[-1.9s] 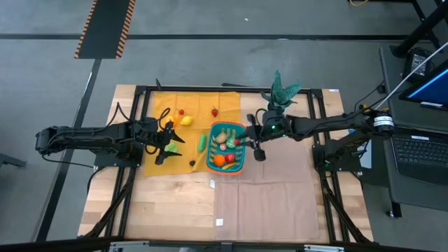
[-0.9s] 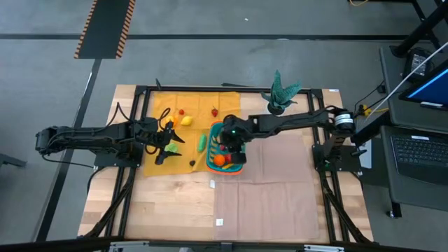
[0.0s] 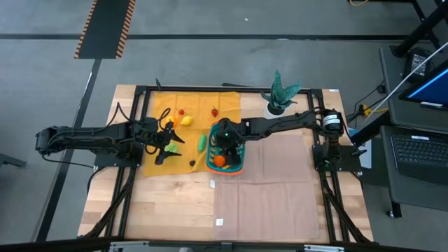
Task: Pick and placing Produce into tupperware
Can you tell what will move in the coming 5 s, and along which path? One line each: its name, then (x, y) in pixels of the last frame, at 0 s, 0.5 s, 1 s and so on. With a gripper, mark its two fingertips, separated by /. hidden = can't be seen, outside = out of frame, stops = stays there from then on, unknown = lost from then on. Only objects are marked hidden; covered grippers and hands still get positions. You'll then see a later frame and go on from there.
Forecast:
robot's left gripper: (185, 143)/(182, 155) (185, 144)/(181, 156) (185, 145)/(181, 156) (183, 138)/(180, 151) (172, 126)/(173, 137) (172, 138)/(172, 148) (168, 141)/(171, 151) (166, 143)/(170, 154) (167, 144)/(171, 155) (167, 142)/(172, 154) (167, 139)/(173, 155)
robot's right gripper: (220, 154)/(219, 147) (220, 150)/(218, 140) (225, 144)/(223, 133) (244, 144)/(244, 133) stops

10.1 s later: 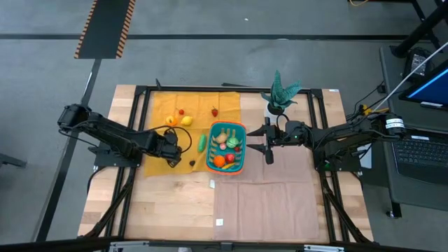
light green lettuce: hidden (178, 142) (186, 144) (190, 150) (191, 146) (204, 141) (221, 142) (225, 143) (225, 145) (225, 147) (224, 149)
robot's left gripper: (166, 145)/(173, 151) (176, 135)/(181, 143) (189, 139)/(192, 149) (193, 147)/(194, 157) (194, 142)/(195, 152) (206, 137)/(208, 147) (225, 137)/(226, 148) (226, 139)/(227, 149) (224, 139)/(225, 149) (226, 143)/(227, 152) (226, 143)/(227, 154)

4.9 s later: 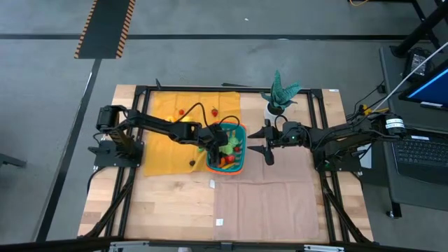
robot's left gripper: (226, 143)/(227, 154) (226, 134)/(227, 147) (201, 130)/(204, 142) (197, 128)/(200, 140) (189, 117)/(195, 127) (186, 118)/(191, 127) (187, 115)/(191, 124) (186, 118)/(190, 127) stops

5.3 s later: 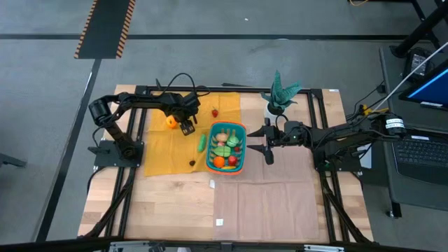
yellow lemon: hidden hidden (188, 122) (193, 130) (198, 138) (207, 144) (217, 144) (221, 141) (222, 139) (223, 140) (223, 143)
robot's left gripper: (184, 119)/(187, 125) (184, 113)/(186, 120) (188, 121)/(190, 128) (198, 143)/(196, 151) (199, 139)/(198, 148) (207, 141)/(206, 150) (223, 141)/(221, 150) (224, 138)/(223, 147) (224, 136)/(223, 144) (224, 137)/(223, 145) (223, 140)/(223, 147)

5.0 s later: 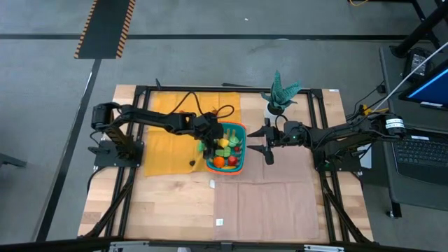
robot's left gripper: (223, 140)/(223, 147) (223, 138)/(223, 149) (218, 133)/(217, 144) (202, 128)/(205, 139) (194, 133)/(200, 142) (194, 135)/(199, 144) (199, 136)/(205, 144) (201, 139)/(207, 146) (201, 136)/(206, 144) (200, 137)/(205, 143) (201, 140)/(205, 145)

